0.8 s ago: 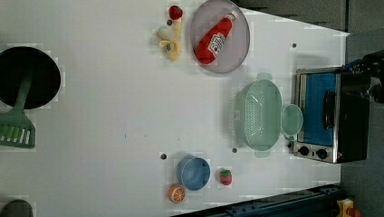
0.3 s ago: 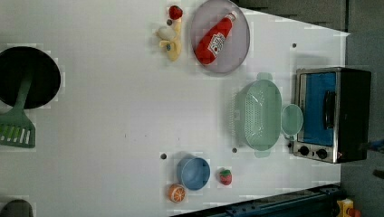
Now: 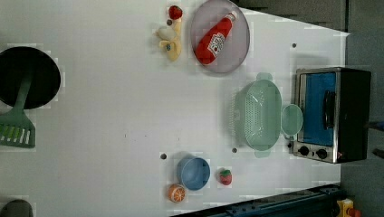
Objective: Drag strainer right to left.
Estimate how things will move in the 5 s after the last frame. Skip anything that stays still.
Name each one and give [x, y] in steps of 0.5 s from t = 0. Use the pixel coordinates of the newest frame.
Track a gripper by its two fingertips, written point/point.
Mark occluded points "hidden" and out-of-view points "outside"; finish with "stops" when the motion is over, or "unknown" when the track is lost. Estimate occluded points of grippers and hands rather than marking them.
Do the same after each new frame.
green oval strainer: [259, 115] [259, 115] [259, 115] [252, 114] [245, 112] [238, 111] [232, 113] [220, 111] [203, 112] [185, 114] [168, 113]
black two-finger gripper: [365, 125]/[372, 152] [277, 118]/[287, 145] [250, 108]/[255, 132] [241, 107]/[245, 132] [232, 105]/[235, 132] [223, 103]/[225, 132] [216, 101]/[218, 132] [202, 97]/[203, 130] [184, 99]/[185, 131] [163, 101]/[165, 134] [143, 102]/[144, 134]

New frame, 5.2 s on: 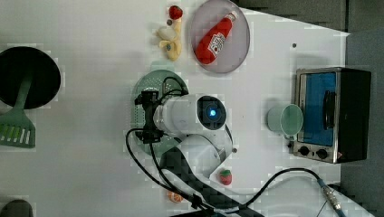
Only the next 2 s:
green oval strainer: [161, 113] [153, 114] [147, 115] stops
black two-finger gripper: [135, 101]/[136, 134] [125, 102]/[127, 134] [124, 106]/[128, 138] [158, 103]/[168, 135] [191, 93]/[206, 125]

